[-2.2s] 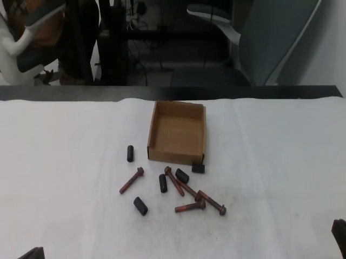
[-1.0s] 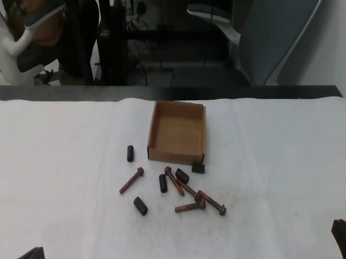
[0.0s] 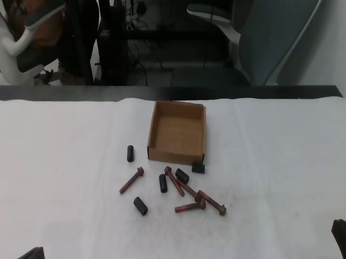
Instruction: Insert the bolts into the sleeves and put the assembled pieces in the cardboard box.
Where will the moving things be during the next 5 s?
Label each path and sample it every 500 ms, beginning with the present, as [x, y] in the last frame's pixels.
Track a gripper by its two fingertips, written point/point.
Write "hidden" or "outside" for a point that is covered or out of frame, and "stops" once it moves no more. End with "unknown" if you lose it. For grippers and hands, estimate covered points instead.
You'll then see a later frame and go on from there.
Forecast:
left gripper: [37, 249]/[42, 249] [37, 249]/[42, 249] [36, 249]/[41, 249] [29, 248]/[34, 248] [17, 240]/[24, 240] [17, 211]/[23, 214] [26, 207]/[33, 214] [26, 191]/[33, 199] [22, 152]/[35, 159] [24, 118]/[51, 122] [46, 112]/[70, 117]
right gripper: [333, 228]/[340, 221] [333, 228]/[340, 221] [333, 228]/[340, 221] [333, 228]/[340, 221] [333, 213]/[340, 205] [331, 216]/[337, 208] [326, 222]/[332, 214] [325, 214]/[332, 205] [321, 170]/[330, 161] [295, 72]/[302, 61] [244, 69]/[243, 58]

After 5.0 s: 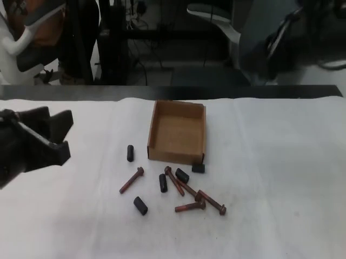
rusty bolt: [212, 203] [212, 203] [212, 203] [212, 203] [215, 200] [225, 193] [236, 194] [245, 221] [248, 233] stops
left gripper: [46, 112]/[70, 117] [83, 132]/[105, 140] [101, 148]/[121, 155] [101, 147]/[121, 154] [103, 146]/[122, 153] [103, 146]/[122, 154] [104, 146]/[123, 154] [105, 147]/[124, 155] [105, 147]/[125, 155] [102, 149]/[122, 155] [103, 152]/[123, 155]
right gripper: [244, 69]/[243, 58] [241, 161]/[224, 153] [227, 203]/[219, 193] [220, 205]/[218, 197] [214, 205]/[218, 196] [225, 200]/[226, 190] [238, 203]/[237, 190] [244, 234]/[243, 217] [228, 181]/[224, 162] [225, 120]/[211, 97] [262, 60]/[247, 32]

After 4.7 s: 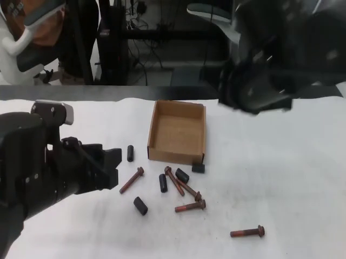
rusty bolt: [248, 233] [248, 233] [248, 233] [248, 233] [248, 233] [248, 232] [248, 232] [248, 231] [245, 223] [241, 209] [237, 196]
left gripper: [101, 150]/[120, 155] [105, 153]/[125, 155] [102, 132]/[123, 135] [101, 130]/[122, 133] [101, 129]/[122, 132] [101, 129]/[123, 133] [102, 129]/[124, 134] [103, 129]/[124, 135] stops
right gripper: [227, 100]/[208, 76] [285, 33]/[274, 3] [294, 55]/[304, 40] [272, 122]/[291, 119] [254, 181]/[276, 187] [246, 212]/[264, 223] [244, 218]/[264, 231] [242, 225]/[264, 240] [239, 219]/[259, 231] [236, 205]/[251, 211] [232, 192]/[242, 191]

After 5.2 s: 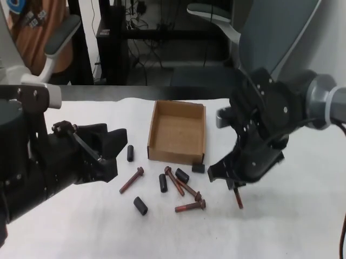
rusty bolt: [236, 190] [237, 169] [236, 159] [234, 151] [232, 145] [233, 143] [235, 135] [240, 115] [245, 107] [249, 79] [232, 98]
black sleeve: [141, 206] [141, 206] [141, 206] [141, 206] [141, 206] [140, 207] [138, 208] hidden hidden [167, 114] [165, 175]
left gripper: [105, 131]/[126, 137] [127, 167]/[143, 185] [134, 179]/[155, 180] [125, 206]/[157, 189] [119, 223]/[155, 197] [126, 217]/[151, 197] [135, 193]/[145, 187] [138, 145]/[148, 140] [149, 52]/[159, 53] [161, 112]/[174, 118] [159, 171]/[170, 178]
right gripper: [231, 186]/[239, 183] [232, 165]/[241, 163] [231, 156]/[240, 154] [228, 148]/[237, 143] [226, 142]/[235, 136] [227, 139]/[236, 134] [228, 130]/[237, 125] [232, 108]/[242, 104] [238, 102]/[249, 95] [243, 74]/[253, 66] [227, 94]/[238, 88]

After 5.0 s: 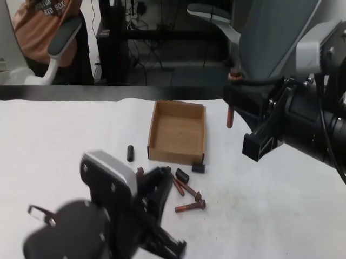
rusty bolt: [232, 98] [196, 121] [184, 115] [172, 124] [171, 127] [172, 130] [171, 139] [164, 152] [163, 134] [170, 80] [174, 98]
black sleeve: [165, 175] [182, 181] [172, 169] [173, 161] [172, 159] [171, 158] [169, 152] [165, 145] [164, 128] [170, 71] hidden
left gripper: [159, 171]/[170, 178] [178, 173]/[189, 184] [167, 163]/[178, 171] [167, 159]/[179, 165] [166, 156]/[179, 162] [165, 153]/[178, 159] [163, 148]/[176, 154] [159, 141]/[172, 147] [159, 125]/[171, 129] [166, 73]/[175, 76] [169, 94]/[178, 96]
right gripper: [227, 94]/[238, 88] [190, 118]/[201, 110] [178, 111]/[189, 104] [165, 120]/[177, 112] [165, 123]/[176, 115] [167, 125]/[178, 117] [166, 131]/[178, 122] [163, 129]/[181, 115] [171, 92]/[193, 77] outside [277, 10]/[301, 0]

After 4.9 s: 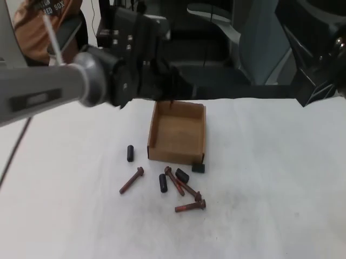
rusty bolt: [173, 91] [176, 123] [178, 139] stops
black sleeve: [130, 154] [130, 154] [130, 154] [130, 154] [130, 154] [130, 154] [130, 154] [129, 152] [123, 141] [117, 130] [112, 124]
left gripper: [169, 87]/[178, 89] [172, 118]/[181, 120] [170, 125]/[181, 127] [150, 89]/[170, 92] [101, 100]/[124, 99] [115, 146]/[136, 145] [121, 152]/[134, 151] [125, 155]/[133, 153] [119, 142]/[128, 143] [114, 129]/[123, 133] [109, 122]/[120, 128]
right gripper: [278, 10]/[302, 0] [273, 10]/[298, 0] [269, 17]/[295, 5] [264, 32]/[289, 20] [256, 43]/[279, 32] [254, 45]/[278, 34] [253, 47]/[277, 37] [249, 58]/[271, 48] [228, 100]/[248, 92] [208, 142]/[224, 136] [189, 169]/[204, 165]

